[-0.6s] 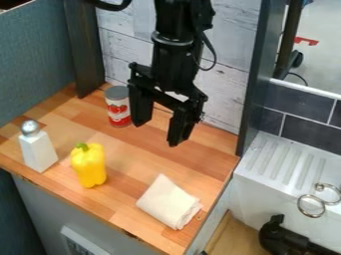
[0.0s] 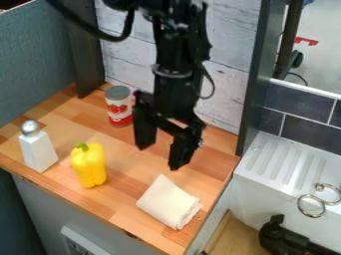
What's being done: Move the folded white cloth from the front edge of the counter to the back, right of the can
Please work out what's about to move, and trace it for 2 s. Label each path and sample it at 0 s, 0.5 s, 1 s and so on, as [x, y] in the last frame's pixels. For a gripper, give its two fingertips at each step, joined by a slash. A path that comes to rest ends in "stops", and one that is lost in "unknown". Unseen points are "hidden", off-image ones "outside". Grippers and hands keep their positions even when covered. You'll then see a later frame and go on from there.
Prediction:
folded white cloth: [169, 202] [169, 202] [166, 201] [169, 175] [171, 149]
black robot gripper: [143, 148]/[175, 169] [150, 183]/[179, 204] [148, 208]/[176, 227] [152, 181]/[180, 198] [156, 155]/[183, 168]

